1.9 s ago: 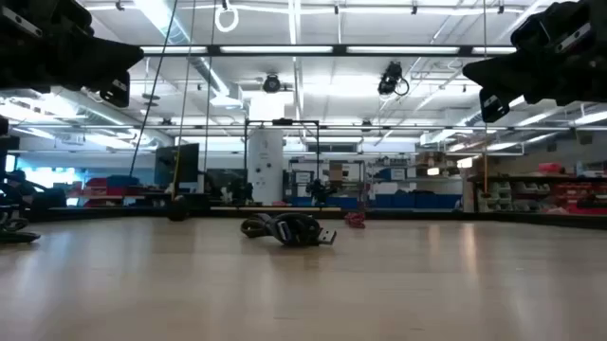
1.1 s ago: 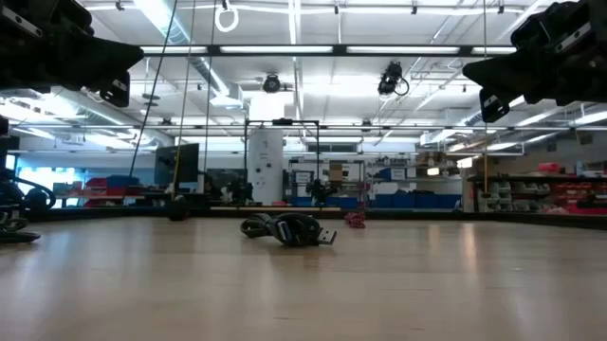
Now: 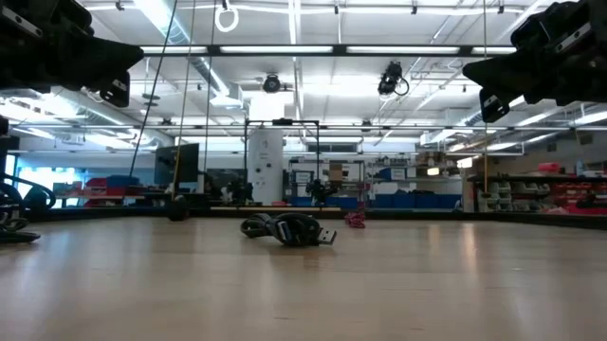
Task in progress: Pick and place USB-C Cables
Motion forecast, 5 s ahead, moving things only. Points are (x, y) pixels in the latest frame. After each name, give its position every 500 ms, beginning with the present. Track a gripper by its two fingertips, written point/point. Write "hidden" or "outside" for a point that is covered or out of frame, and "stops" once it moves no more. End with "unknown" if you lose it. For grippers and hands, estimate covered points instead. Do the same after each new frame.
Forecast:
robot's left gripper: (142, 54)/(141, 53) (142, 54)/(141, 53) (142, 54)/(141, 53) (142, 54)/(141, 53) (142, 54)/(141, 53) (142, 54)/(141, 53) (142, 54)/(141, 53) (142, 54)/(141, 53) (133, 25)/(132, 22) outside outside

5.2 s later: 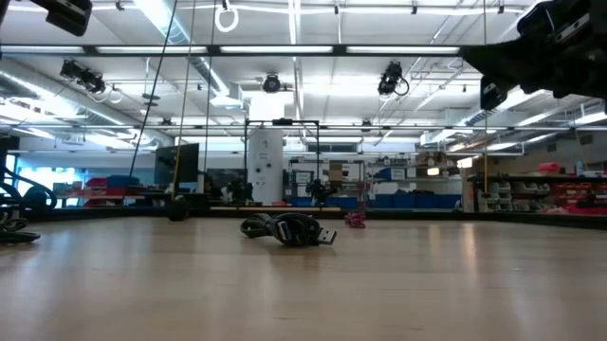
red bundled cable: (355, 220) (355, 220) (355, 220) (355, 220) (355, 220) (355, 220) (355, 220) (355, 220) (356, 220) (362, 214) (406, 172)
robot's left gripper: outside outside outside (207, 2)/(207, 0) (213, 21)/(213, 19) (214, 59)/(214, 58) (212, 52)/(212, 51) (212, 63)/(213, 56) (212, 64)/(214, 49) stops
robot's right gripper: (465, 52)/(464, 52) (464, 35)/(464, 35) (464, 25)/(463, 25) outside (353, 73)/(354, 75) (365, 157)/(367, 158) (346, 175)/(350, 176) (344, 203)/(361, 206) (337, 206)/(357, 209) (350, 221)/(360, 221) (382, 179)/(384, 180)

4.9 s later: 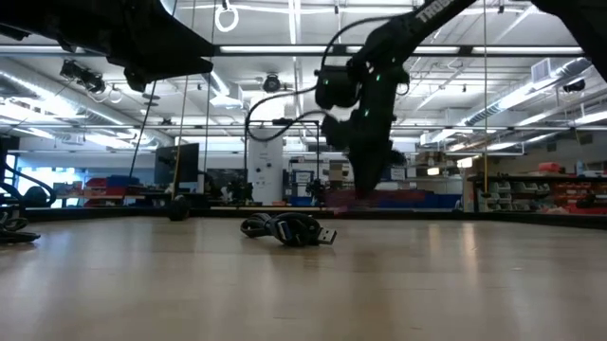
red bundled cable: (374, 199) (495, 97) hidden hidden hidden hidden hidden hidden hidden hidden hidden
robot's left gripper: (212, 65)/(215, 51) (212, 65)/(215, 51) (213, 65)/(215, 48) (213, 62)/(213, 43) (213, 63)/(214, 44) (214, 62)/(214, 43) (214, 62)/(214, 43) (214, 31)/(211, 9) (213, 19)/outside (213, 18)/outside (212, 14)/outside
robot's right gripper: (358, 193)/(360, 194) (481, 106)/(482, 107) outside outside outside outside outside (551, 26)/(542, 44) (297, 78)/(313, 100) (280, 170)/(298, 181) (289, 229)/(306, 231)

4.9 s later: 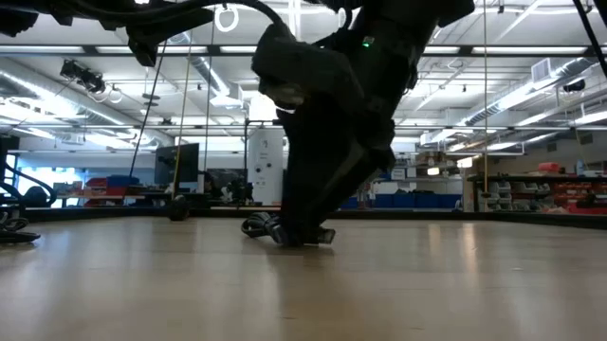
black bundled USB cable: (287, 229) (283, 229) (409, 95) hidden hidden hidden hidden hidden hidden hidden hidden
robot's left gripper: (212, 14)/outside (212, 14)/outside (212, 16)/outside (211, 15)/outside (211, 19)/outside (211, 18)/outside (211, 18)/outside (204, 72)/(208, 63) (167, 50)/(152, 35) outside outside
robot's right gripper: (287, 225)/(305, 228) (304, 234)/(305, 234) (404, 77)/(404, 77) outside outside outside outside outside outside/(542, 12) (454, 9)/(438, 25) (334, 2)/(329, 14)

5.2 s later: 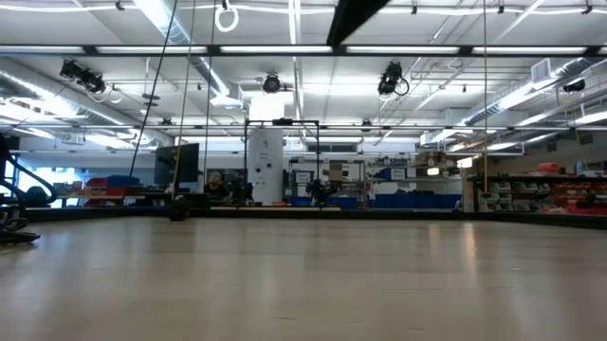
black cable with red strap: hidden hidden hidden hidden (127, 97) (264, 3) hidden hidden hidden (313, 7) (352, 15)
robot's left gripper: outside outside outside outside (180, 101)/(176, 94) outside outside outside outside stops
robot's right gripper: (338, 42)/(332, 47) (377, 142)/(371, 139) (381, 151)/(377, 148) (386, 145)/(380, 142) (379, 33)/(377, 41) outside outside outside outside outside outside

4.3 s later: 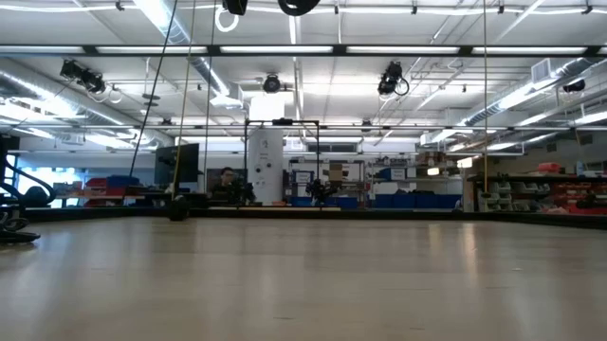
black cable with red strap: (298, 4) (336, 12) (375, 20) (406, 27) hidden hidden hidden hidden hidden hidden hidden
robot's left gripper: outside outside outside outside outside outside outside outside outside (135, 99)/(112, 73) (27, 149)/outside
robot's right gripper: outside outside outside outside outside outside outside outside outside (367, 21)/(352, 42) (361, 76)/(351, 89)

